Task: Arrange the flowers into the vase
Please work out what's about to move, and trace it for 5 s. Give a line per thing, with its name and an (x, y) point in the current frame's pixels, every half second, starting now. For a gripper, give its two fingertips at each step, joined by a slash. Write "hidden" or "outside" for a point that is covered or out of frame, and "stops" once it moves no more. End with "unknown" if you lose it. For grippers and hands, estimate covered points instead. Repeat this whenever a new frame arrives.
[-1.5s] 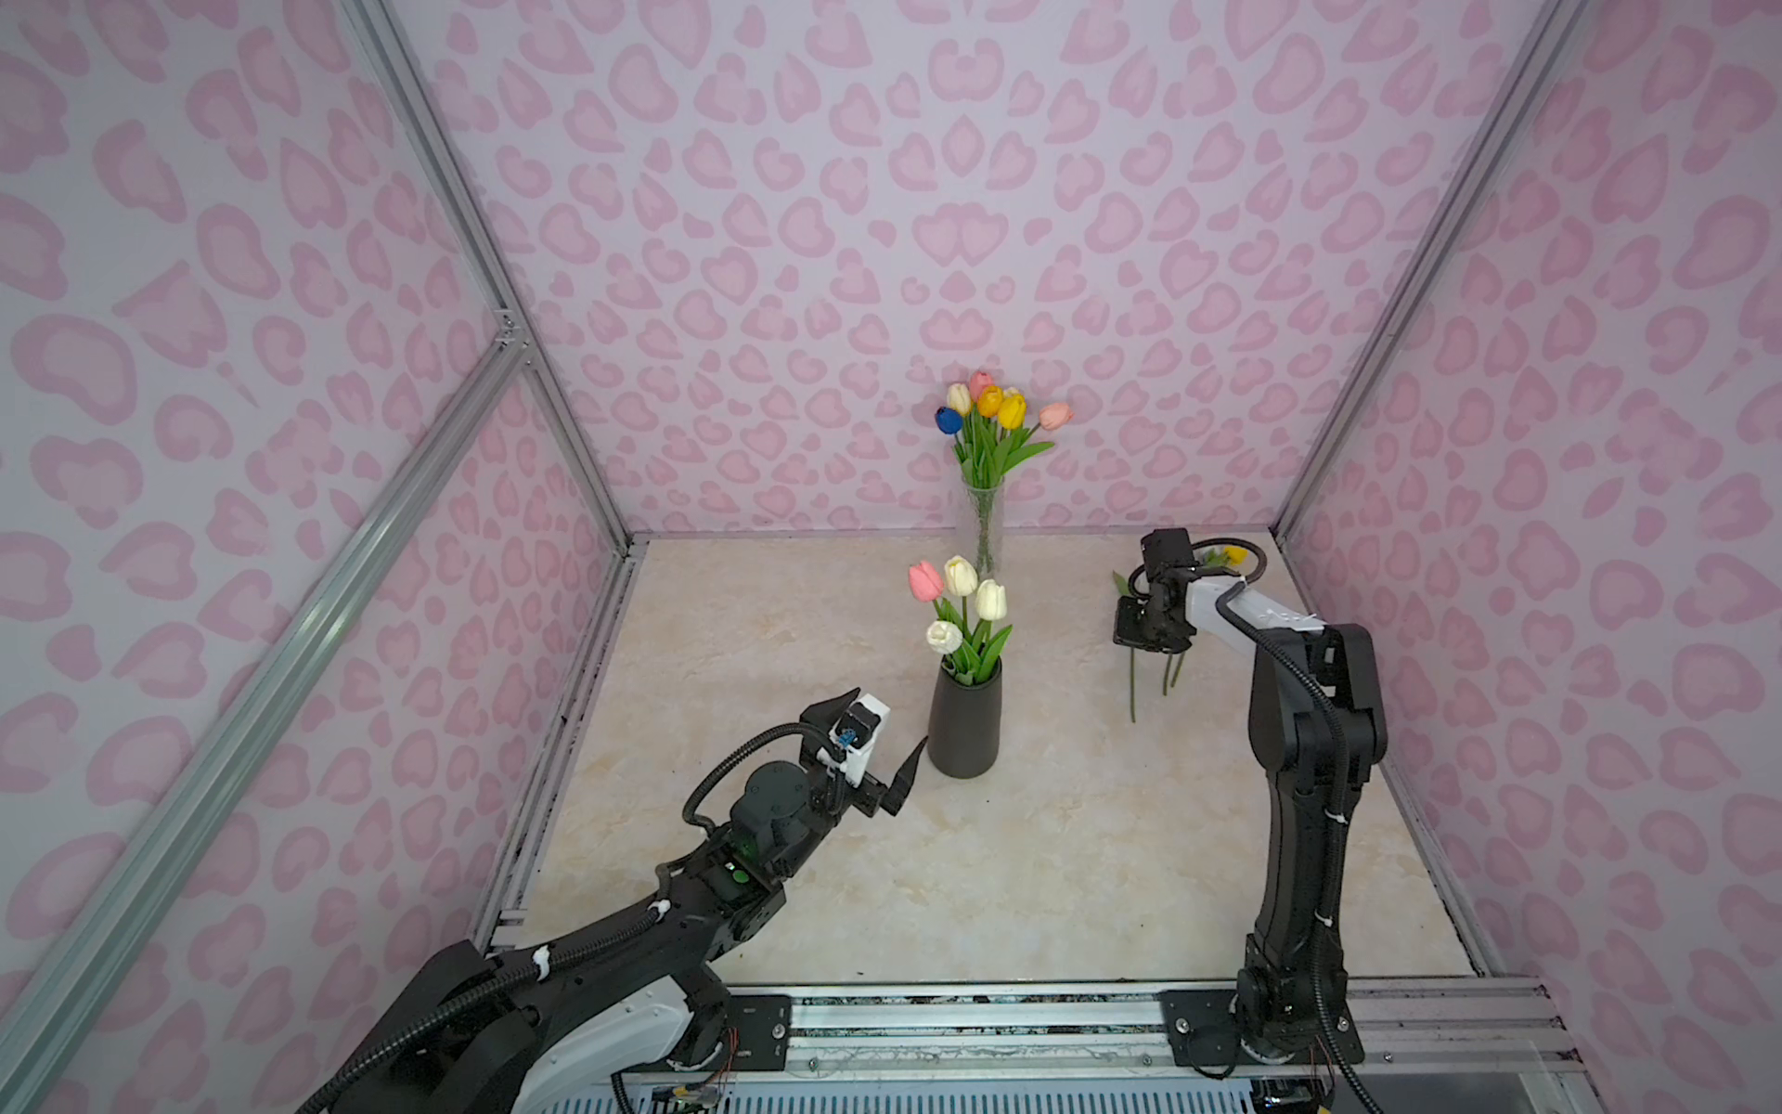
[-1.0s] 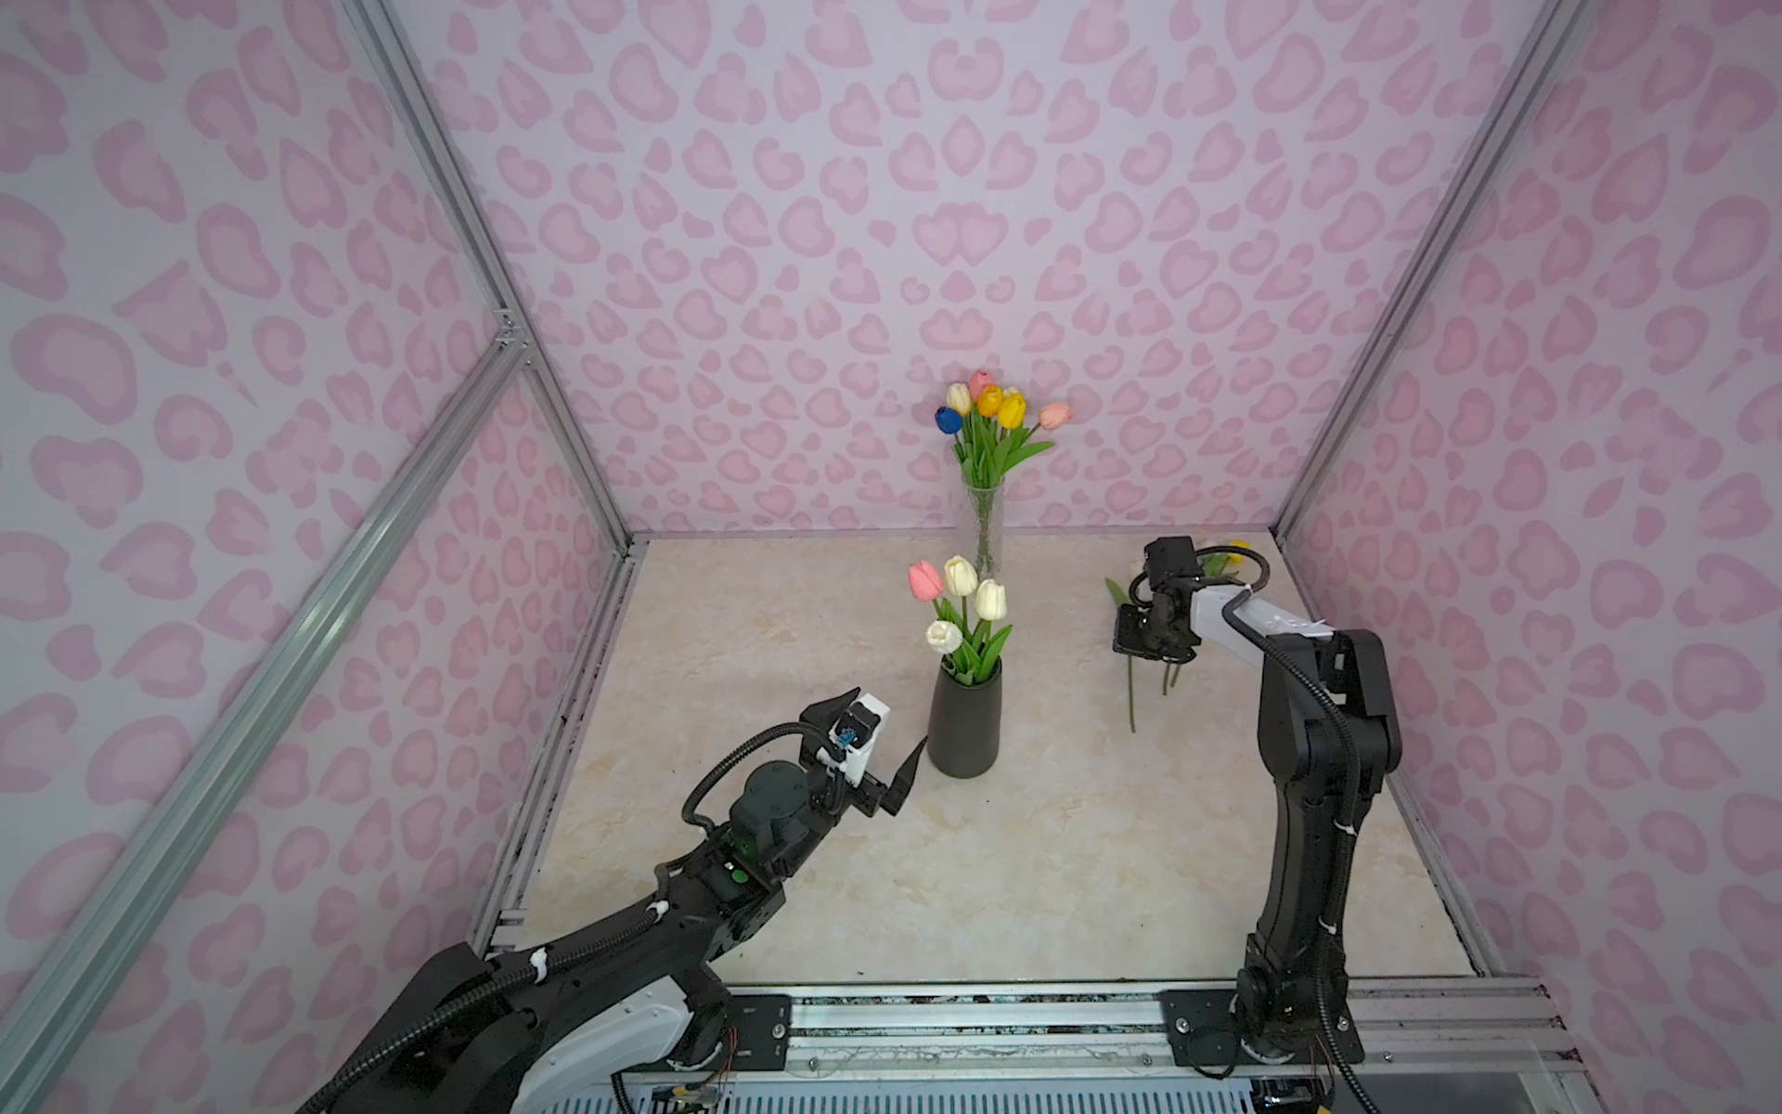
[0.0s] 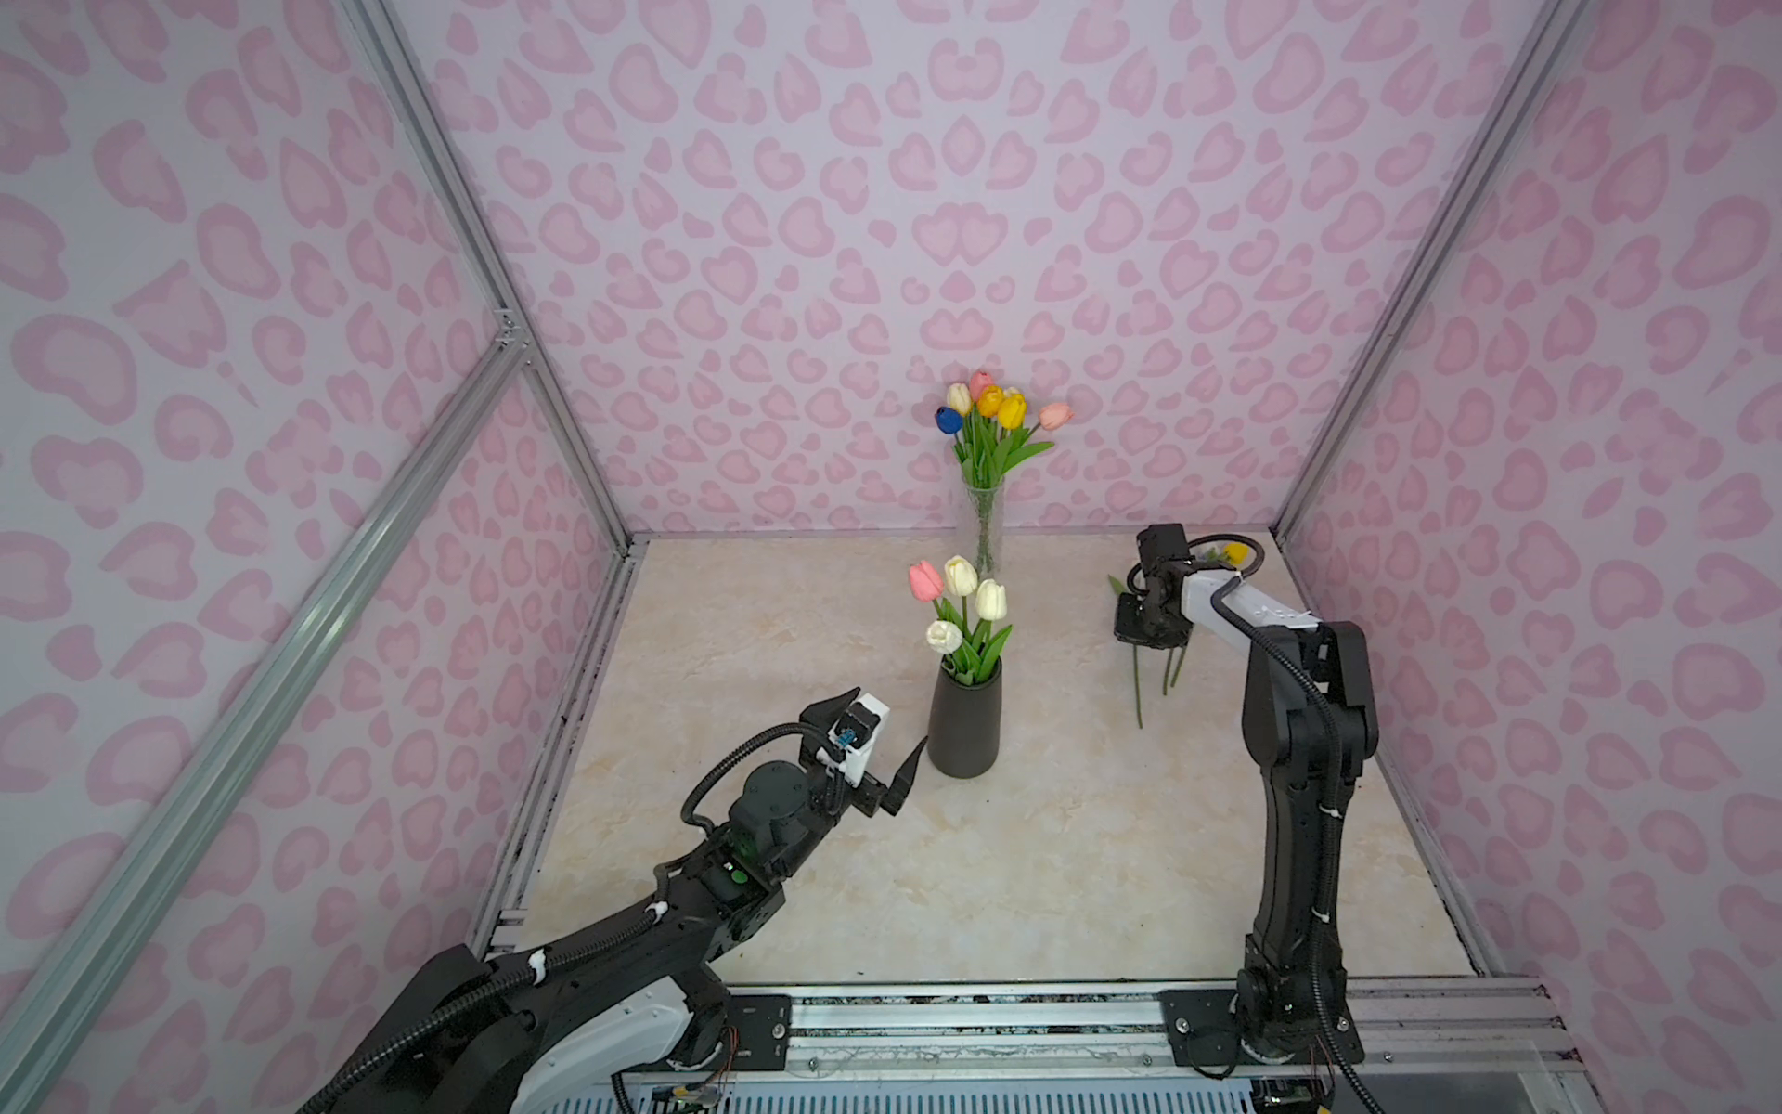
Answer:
cream white tulip: (1133, 629) (1132, 619) (1131, 609) (1115, 569) (1095, 522) (1074, 514) (1053, 516) (1032, 518) (1019, 538) (999, 566) (996, 595)
robot's right gripper: (1129, 637)/(1137, 639) (1133, 640)/(1134, 640) (1129, 615)/(1130, 615) (1122, 590)/(1124, 590) (1084, 555)/(1085, 554) (1078, 533)/(1080, 532) (1029, 551)/(1030, 550) (1007, 565)/(1008, 564) (1009, 584)/(1010, 583) (997, 608)/(998, 607) (997, 630)/(998, 629)

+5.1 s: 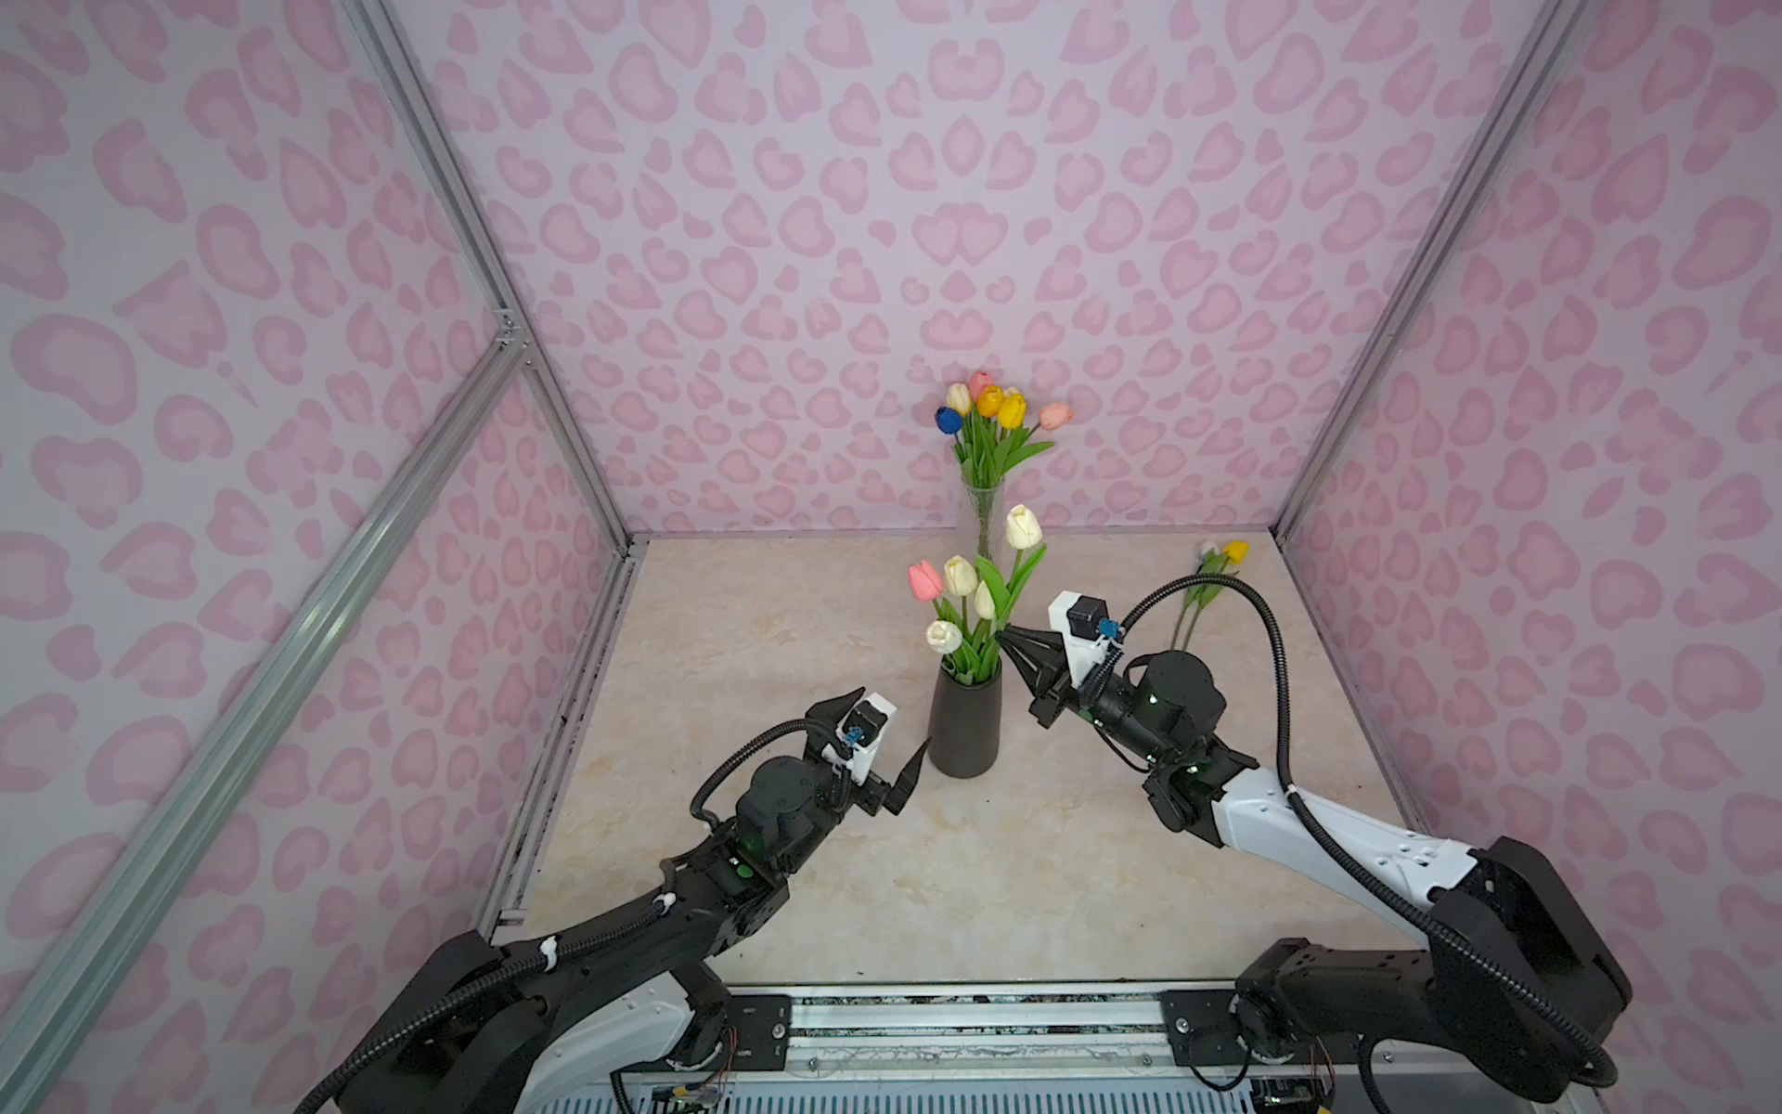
cream white tulip: (1000, 599) (991, 623) (982, 647) stops
pale blue tulip: (1189, 610) (1189, 610) (1189, 610) (1189, 610) (1189, 610) (1189, 610) (1189, 610) (1189, 610) (1187, 610) (1152, 622) (1097, 642)
robot's right gripper: (997, 634)/(1000, 630) (986, 636)/(988, 634) (984, 652)/(993, 642) (1008, 636)/(1022, 622) (1060, 585)/(1080, 576) (1198, 571)/(1217, 578) (1183, 625)/(1196, 630) (1174, 626)/(1188, 631) (1169, 630)/(1182, 634) (1140, 634)/(1141, 634) (1098, 669)/(1099, 669)

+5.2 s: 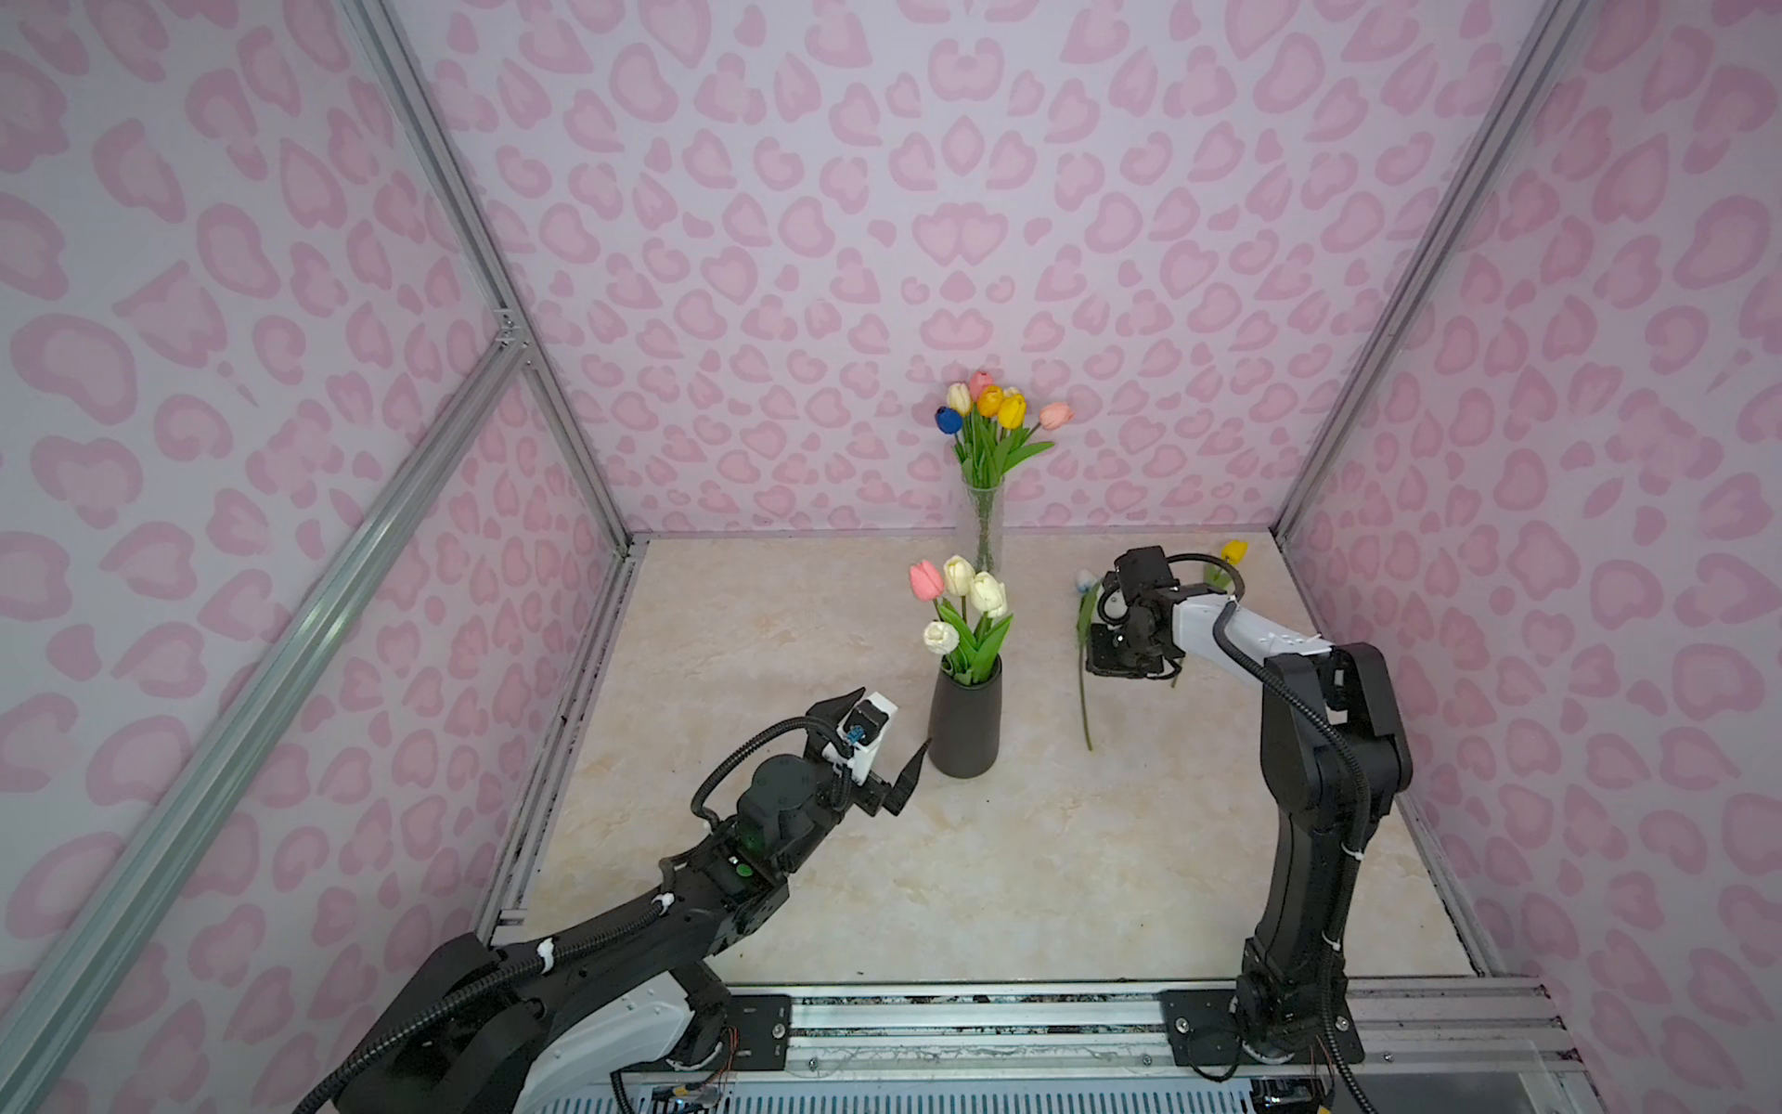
pale blue tulip: (1083, 649) (1083, 649) (1080, 649) (1086, 652) (1089, 629) (1091, 560) (1072, 524) (1048, 523) (1033, 541) (1021, 563) (1010, 595)
robot's right gripper: (1090, 666)/(1106, 667) (1074, 638)/(1094, 640) (1065, 650)/(1087, 652) (1081, 654)/(1082, 654) (1084, 634)/(1086, 634) (1079, 584)/(1080, 584) (1061, 563)/(1062, 562) (1014, 574)/(1015, 573) (1006, 580)/(1007, 579) (1005, 594)/(1006, 593) (1001, 625)/(1002, 624)

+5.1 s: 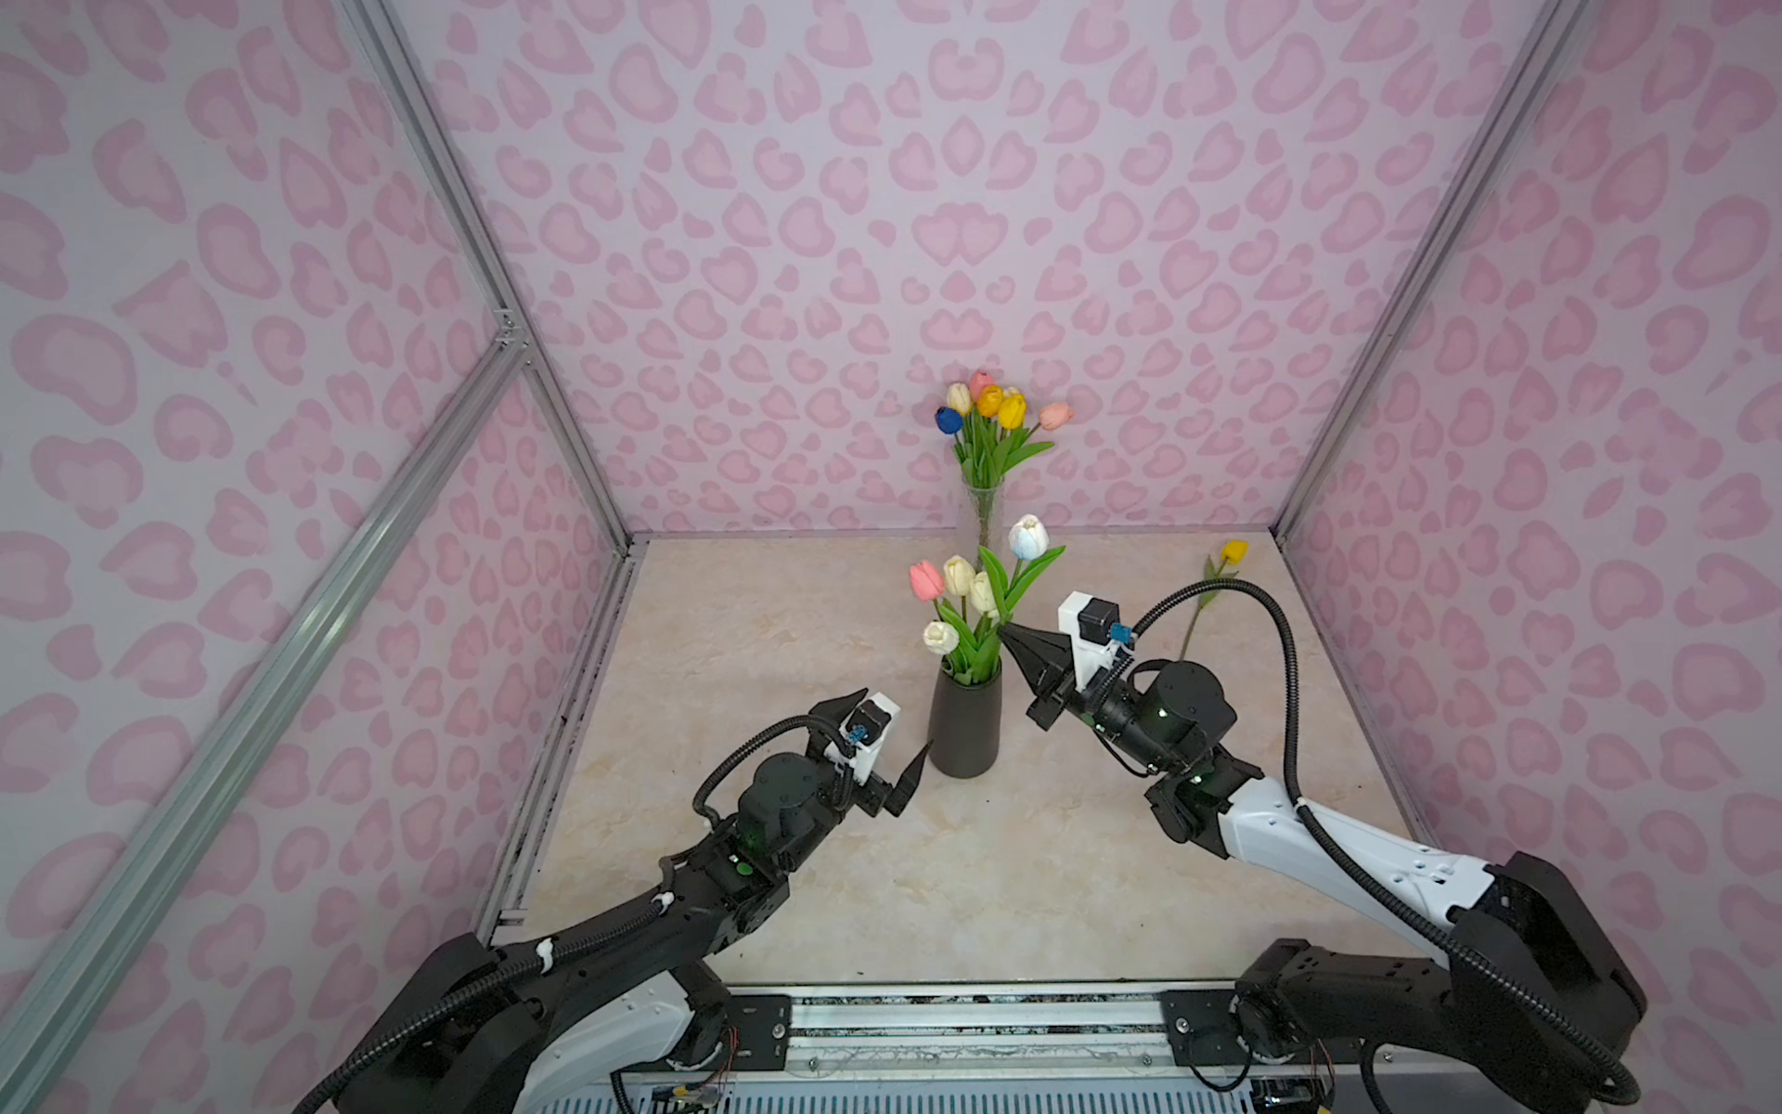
pale blue tulip: (1008, 602) (991, 666) stops
yellow tulip: (1208, 602) (1208, 602) (1208, 602) (1208, 602) (1208, 602) (1206, 602) (1200, 602) (1185, 618) (1163, 586) (1143, 514) (1094, 505)
robot's right gripper: (999, 629)/(1000, 628) (994, 657)/(1008, 643) (1040, 645)/(1074, 622) (1181, 537)/(1223, 548) (1194, 620)/(1229, 633) (1180, 641)/(1207, 649) (1186, 634)/(1188, 635) (1176, 653)/(1177, 653) (1146, 623)/(1148, 623) (1137, 577)/(1138, 577) (1069, 583)/(1070, 582)

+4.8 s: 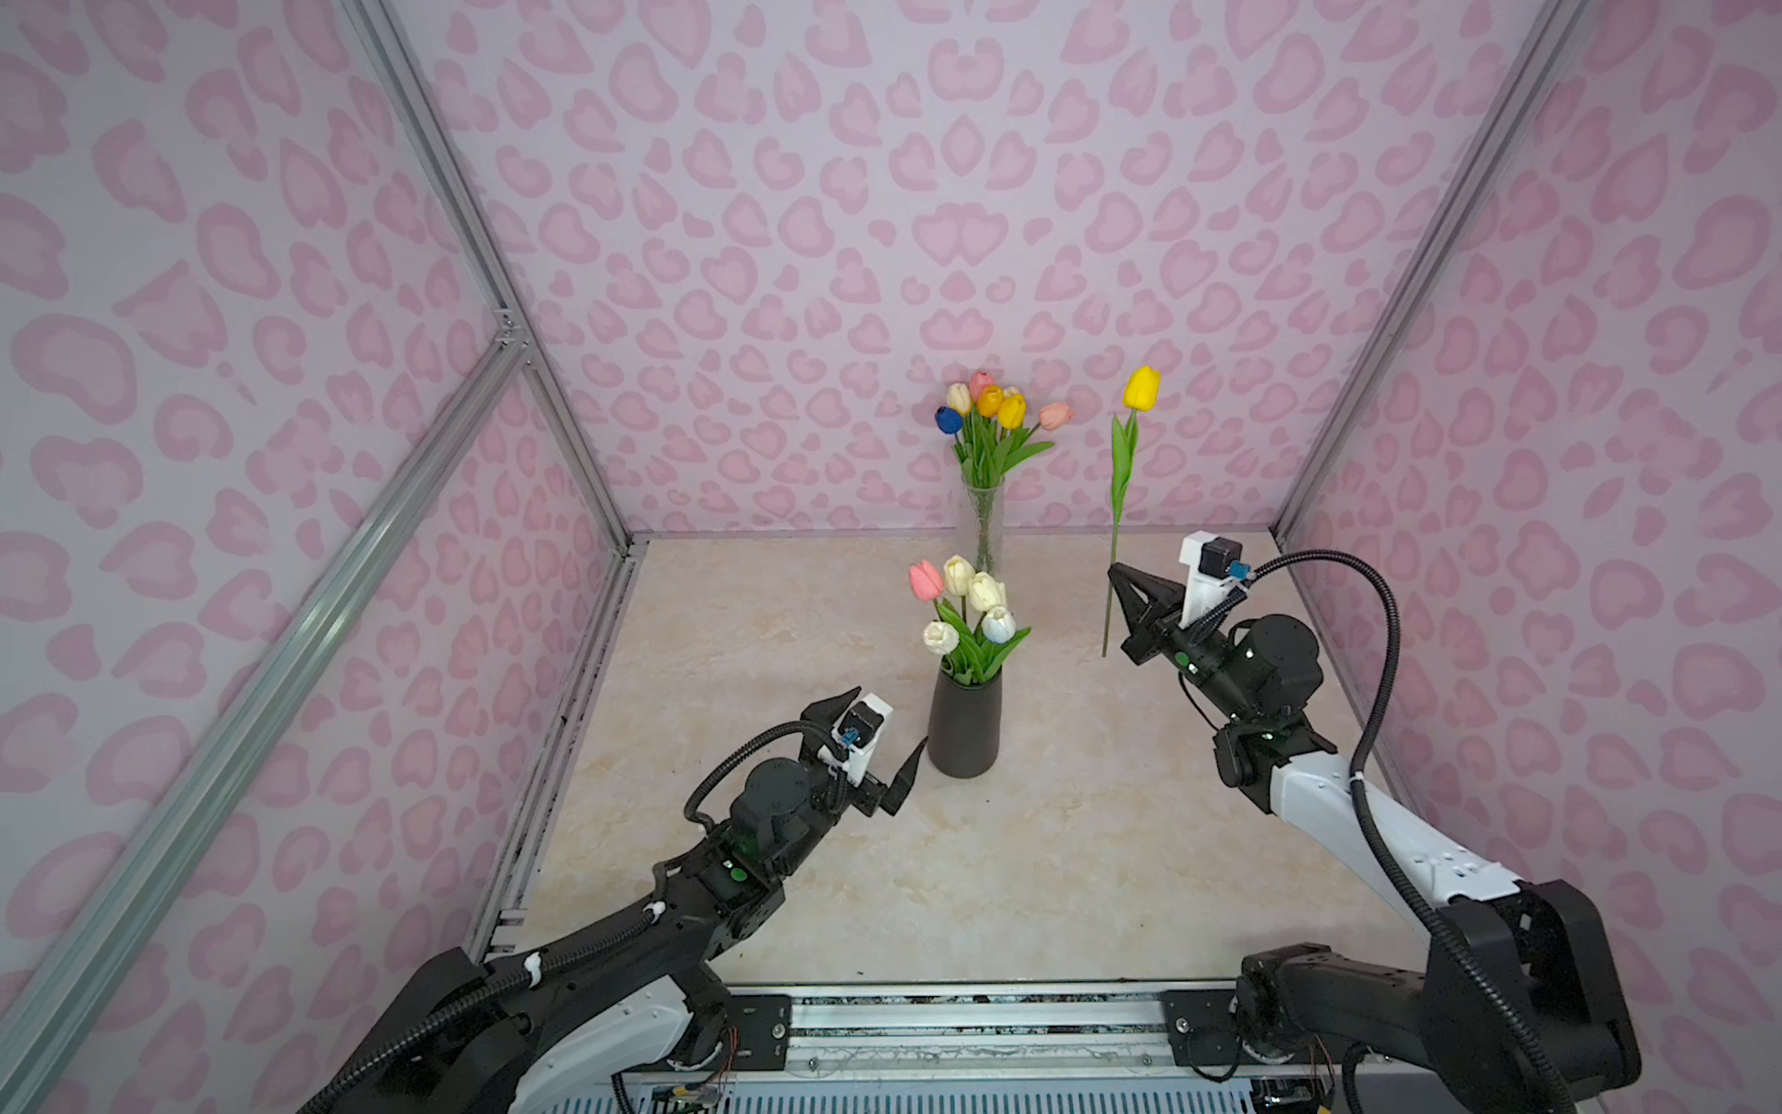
yellow tulip: (1125, 479) (1059, 534) (1009, 560) (998, 554) (995, 561) (988, 586) (982, 612) (979, 653) (978, 681) stops
robot's right gripper: (1111, 568)/(1112, 568) (1030, 623)/(1031, 622) (987, 647)/(988, 646) (992, 620)/(993, 619) (989, 627)/(990, 626) (979, 648)/(980, 647) (984, 658)/(986, 656) (983, 655)/(988, 650) (981, 663)/(991, 654) (1002, 676)/(1027, 656) (1023, 709)/(1074, 677)

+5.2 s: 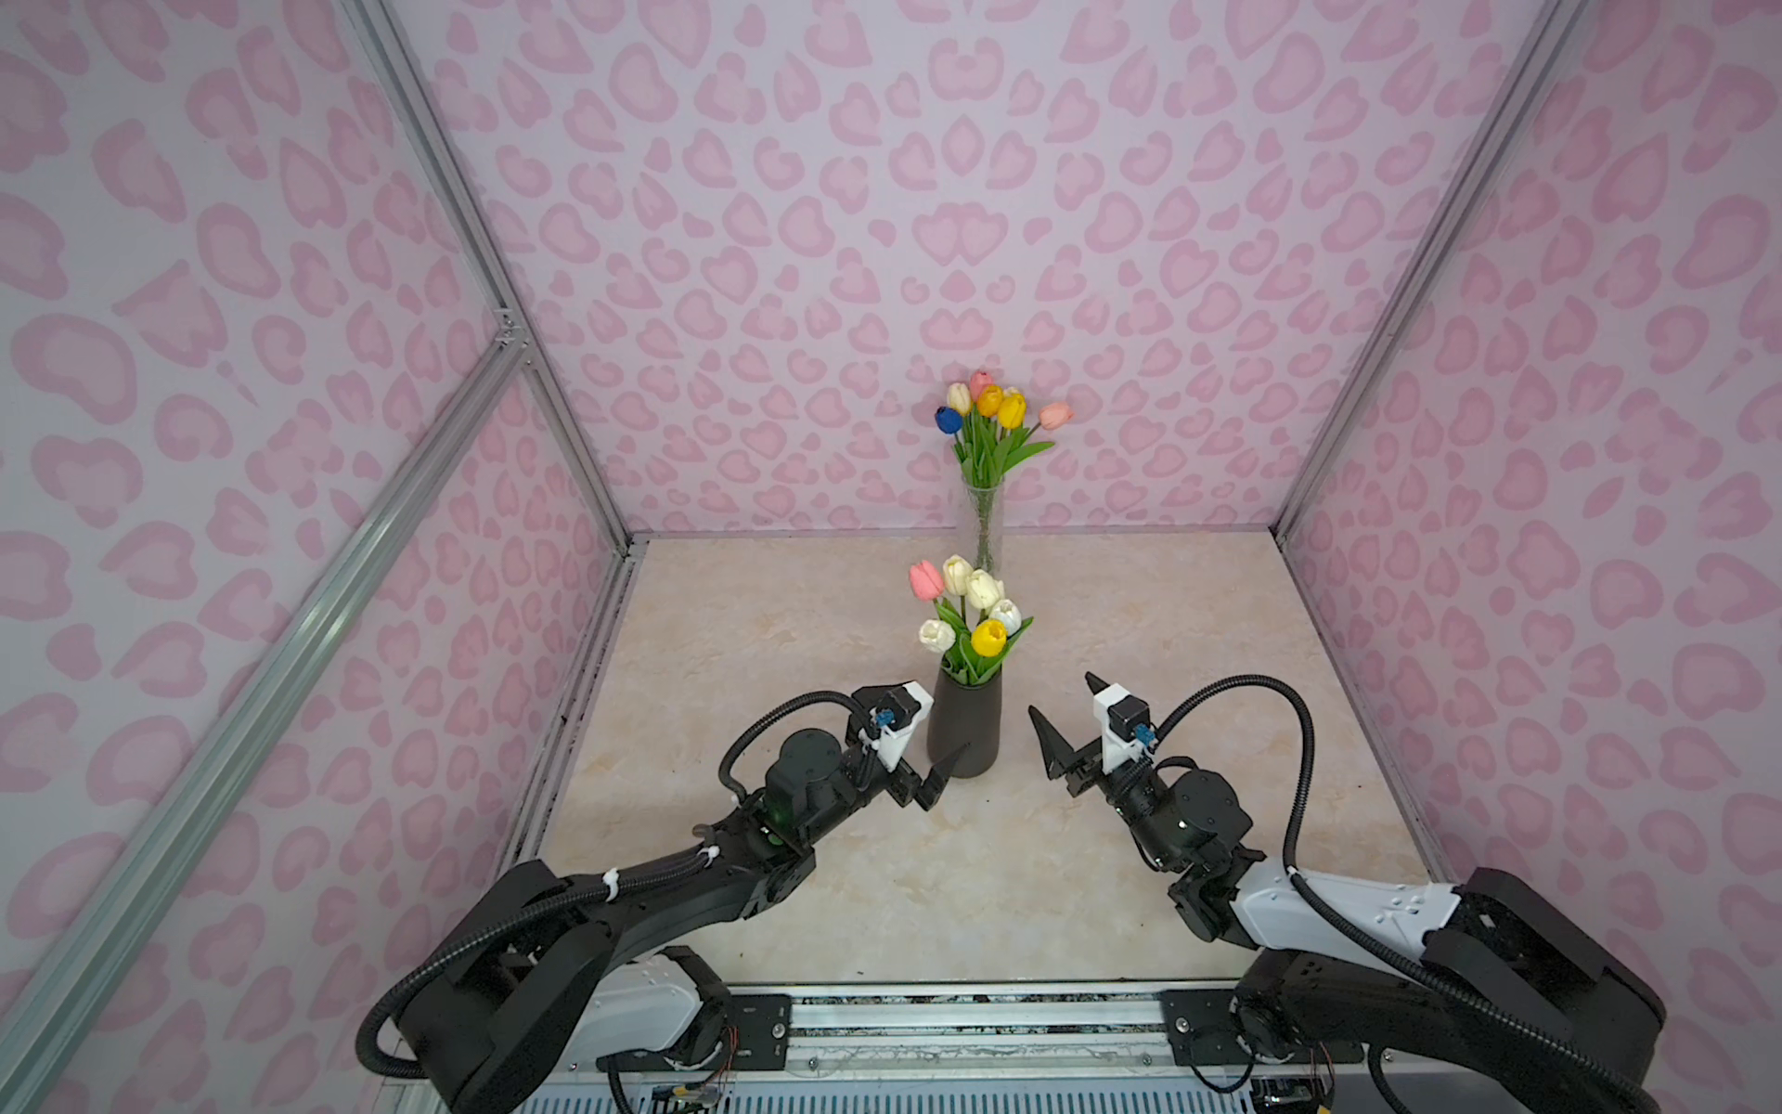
cream white tulip: (980, 652) (980, 651) (977, 646) (970, 641) (924, 547) (895, 485) stops
pale blue tulip: (994, 663) (994, 662) (991, 654) (987, 652) (939, 556) (910, 491) (910, 476) stops
yellow tulip: (980, 682) (980, 682) (977, 677) (975, 674) (930, 576) (901, 504) (905, 490) stops
dark grey vase: (963, 716) (963, 716) (963, 713) (956, 708) (922, 616) (897, 552) (897, 538) stops
robot's left gripper: (916, 685)/(970, 742) (947, 654)/(1002, 705) (957, 647)/(1005, 689) (955, 646)/(1002, 686) (909, 554)/(957, 586) (880, 488)/(925, 512) (889, 479)/(931, 503) (880, 476)/(930, 505) (870, 481)/(922, 513) (838, 527)/(900, 564) (721, 651)/(798, 646)
robot's right gripper: (1033, 708)/(1084, 678) (1051, 714)/(1104, 686) (1060, 712)/(1113, 685) (1054, 708)/(1105, 681) (1043, 693)/(1094, 665) (1067, 690)/(1122, 661) (1088, 701)/(1144, 674) (1086, 700)/(1141, 673) (1082, 695)/(1138, 668) (1080, 678)/(1148, 654) (1161, 663)/(1244, 675)

